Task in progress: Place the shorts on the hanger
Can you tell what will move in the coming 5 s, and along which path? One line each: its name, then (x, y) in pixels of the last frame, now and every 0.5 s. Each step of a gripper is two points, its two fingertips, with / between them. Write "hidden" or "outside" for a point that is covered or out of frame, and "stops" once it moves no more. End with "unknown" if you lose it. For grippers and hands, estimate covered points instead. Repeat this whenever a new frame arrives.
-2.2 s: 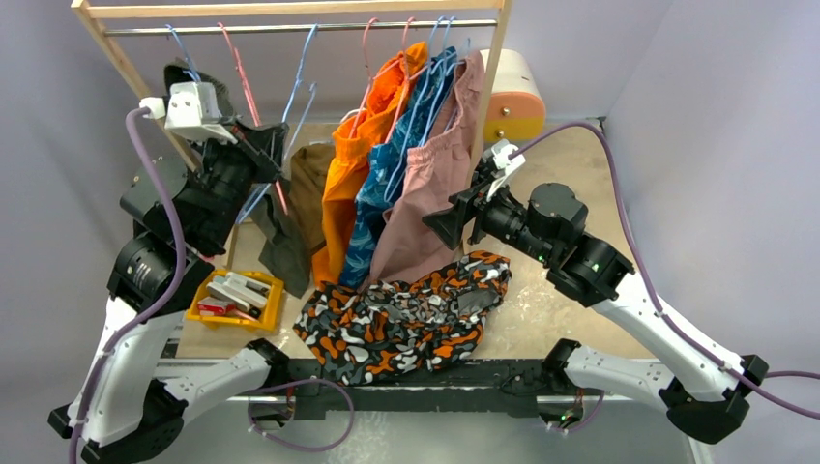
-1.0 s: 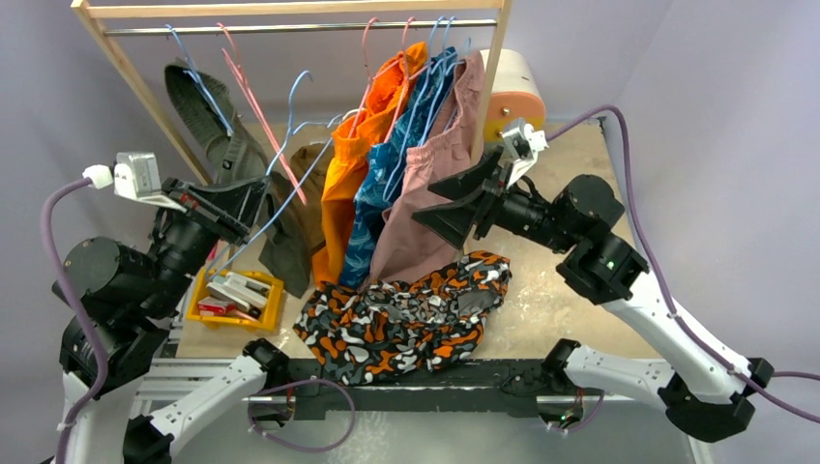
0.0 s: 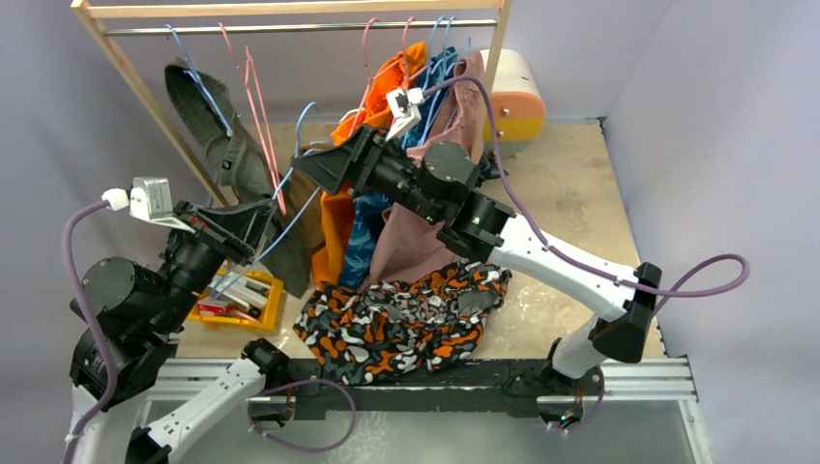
light blue wire hanger: (282, 201) (282, 204) (283, 205) (304, 200) (370, 222) (439, 264) (426, 308) stops
robot's left gripper: (272, 198)/(272, 198) (276, 198)/(276, 198) (282, 198)/(282, 198) (272, 200)/(293, 208) (236, 194)/(261, 203) (253, 176)/(275, 197) (362, 191)/(368, 228) (375, 210)/(379, 248) (404, 253)/(407, 286) (414, 261)/(416, 293) (421, 274)/(421, 292)
robot's right gripper: (295, 162)/(315, 160) (284, 166)/(303, 166) (289, 167)/(289, 167) (311, 179)/(311, 179) (378, 194)/(378, 194) (444, 273)/(444, 273) (425, 315)/(425, 315) (427, 309)/(427, 309) (435, 294)/(435, 294) (439, 303)/(439, 303) (437, 301)/(437, 301)

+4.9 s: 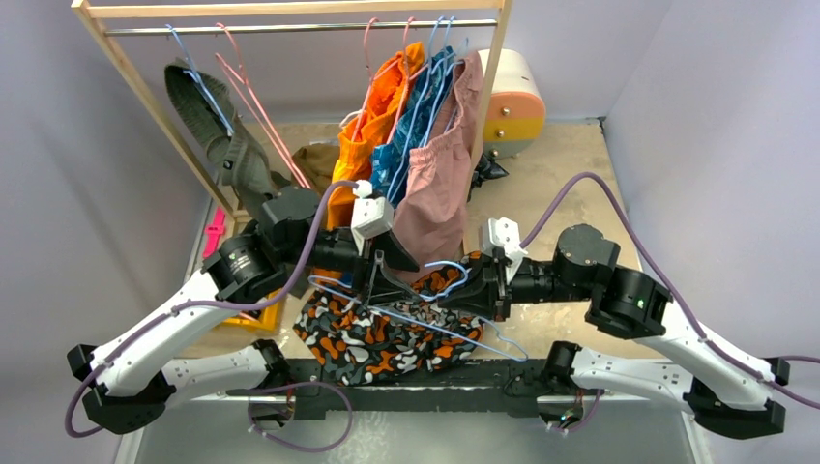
light blue wire hanger: (420, 310) (422, 298) (424, 287) (426, 278) (426, 285) (426, 291) (436, 295) (483, 296) stops
robot's left gripper: (421, 269)/(420, 293) (417, 284)/(417, 284) (417, 267)/(417, 267) (419, 263)/(419, 263) (414, 269)/(414, 269) (412, 273)/(412, 273) (408, 249)/(410, 279) (359, 239)/(375, 262) (358, 292)/(379, 292) (354, 295)/(376, 294) (368, 298)/(371, 298)
robot's right gripper: (438, 302)/(438, 302) (432, 289)/(432, 289) (427, 289)/(428, 270) (441, 286)/(446, 254) (419, 279)/(421, 265) (419, 284)/(419, 276) (426, 274)/(426, 274) (466, 278)/(466, 278) (470, 278)/(470, 278) (465, 279)/(465, 279) (463, 275)/(463, 275)

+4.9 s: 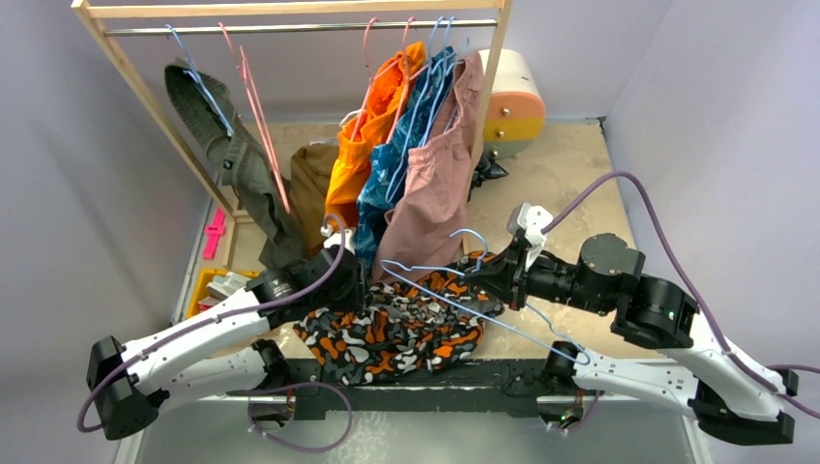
light blue wire hanger: (486, 296) (475, 311) (477, 303) (466, 303) (438, 289) (409, 272) (416, 273) (409, 269) (412, 267) (440, 274) (479, 297)
orange camouflage shorts: (401, 322) (398, 320) (398, 320) (397, 320) (392, 318) (381, 311) (383, 298) (378, 293) (366, 286) (369, 285) (403, 309)
robot's left gripper: (365, 298)/(373, 298) (369, 283)/(369, 283) (365, 284)/(365, 284) (366, 280)/(366, 280) (376, 279)/(376, 279) (385, 259)/(385, 259) (402, 250)/(402, 250) (403, 246)/(413, 250) (377, 222)/(387, 234) (305, 193)/(305, 226) (394, 193)/(401, 224)
robot's right gripper: (462, 275)/(462, 275) (451, 295)/(451, 295) (456, 286)/(456, 286) (445, 288)/(445, 288) (423, 269)/(423, 269) (393, 255)/(393, 255) (416, 256)/(416, 256) (410, 251)/(410, 251) (424, 250)/(424, 250) (462, 262)/(462, 262) (493, 283)/(493, 283)

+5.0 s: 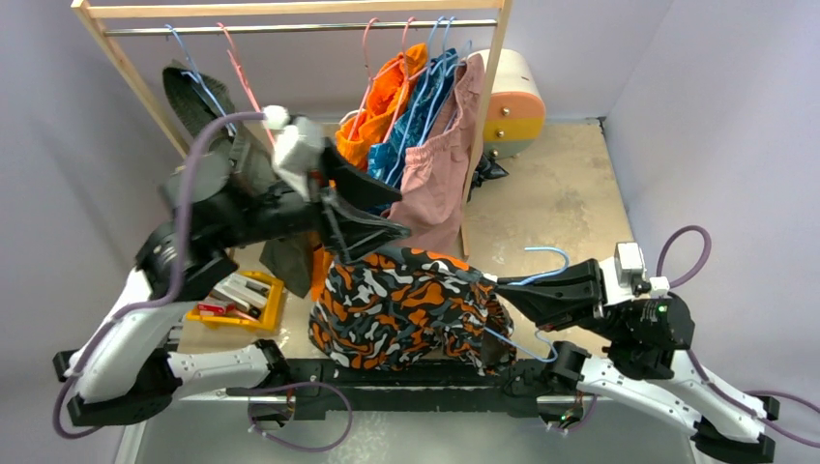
light blue wire hanger: (482, 299) (477, 297) (470, 294) (460, 292) (450, 290) (449, 289) (439, 281) (432, 274) (433, 278) (439, 284) (447, 284)
robot's left gripper: (400, 195)/(407, 226) (418, 219)/(422, 256) (409, 238)/(412, 277) (425, 263)/(425, 270) (437, 269)/(437, 276) (440, 281)/(440, 281) (423, 268)/(423, 268) (424, 268)/(424, 268) (423, 268)/(423, 268) (418, 264)/(419, 273) (382, 218)/(390, 260)
robot's right gripper: (494, 283)/(494, 283) (485, 285)/(485, 285) (477, 280)/(477, 280) (464, 277)/(464, 277) (456, 277)/(456, 277) (447, 276)/(447, 276) (472, 280)/(473, 259) (440, 270)/(447, 233) (430, 261)/(431, 255) (444, 264)/(444, 264) (450, 260)/(450, 260)

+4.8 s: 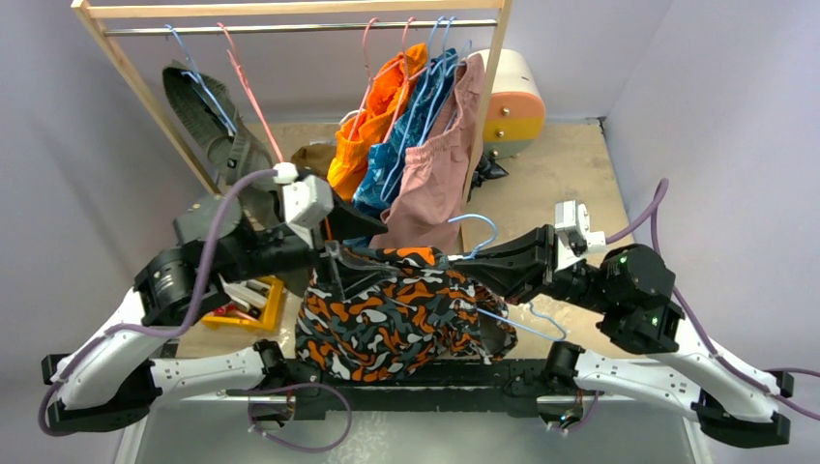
light blue wire hanger: (447, 283) (446, 286) (447, 289) (445, 287) (423, 268) (376, 241) (345, 226) (348, 224) (351, 227) (355, 243) (358, 260)
orange camouflage shorts: (397, 315) (400, 320) (401, 323) (400, 325) (390, 318) (368, 301) (354, 290) (354, 290) (355, 291) (359, 298) (365, 308)
robot's left gripper: (388, 229)/(397, 267) (431, 228)/(436, 269) (440, 246)/(442, 280) (443, 271)/(443, 275) (427, 266)/(427, 266) (348, 234)/(348, 234) (337, 225)/(337, 225) (339, 222)/(339, 222) (341, 221)/(341, 221) (345, 243)/(345, 243) (347, 264)/(347, 264)
robot's right gripper: (452, 259)/(452, 259) (448, 263)/(448, 263) (447, 268)/(447, 268) (442, 267)/(442, 267) (430, 280)/(435, 246) (463, 260)/(477, 222) (456, 244)/(475, 230) (443, 259)/(460, 247) (450, 258)/(450, 258) (472, 241)/(472, 241) (487, 236)/(487, 236)

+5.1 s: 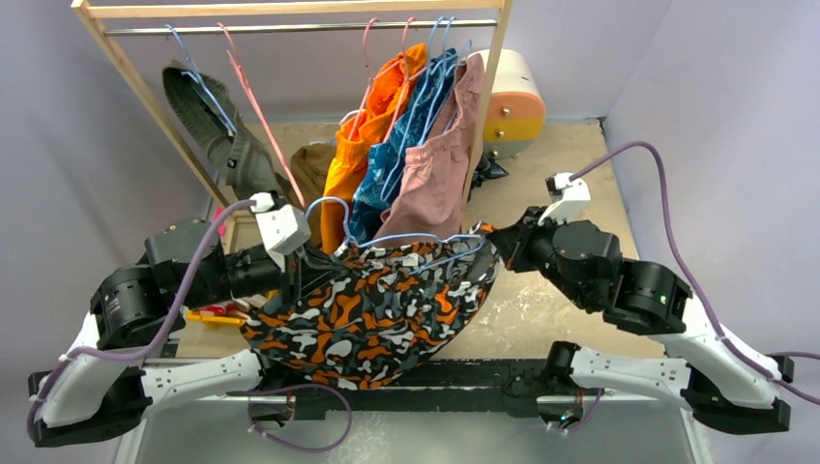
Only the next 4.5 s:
light blue wire hanger: (360, 260) (383, 265) (392, 265) (382, 254) (399, 245) (417, 247) (410, 244) stops
orange camouflage shorts: (368, 309) (390, 304) (403, 289) (405, 290) (415, 277) (430, 273) (425, 269) (425, 263) (439, 260) (440, 264)
robot's left gripper: (349, 266)/(349, 266) (371, 270)/(371, 270) (384, 272)/(384, 272) (369, 261)/(369, 261) (403, 250)/(403, 250) (413, 250)/(413, 250) (403, 240)/(403, 240) (406, 241)/(406, 241) (395, 239)/(395, 239) (387, 242)/(387, 242)
robot's right gripper: (492, 232)/(492, 232) (486, 220)/(486, 220) (492, 197)/(492, 197) (510, 200)/(510, 200) (457, 198)/(457, 198) (417, 187)/(417, 187) (412, 217)/(414, 214) (404, 240)/(415, 214) (411, 241)/(421, 206) (458, 240)/(464, 195)

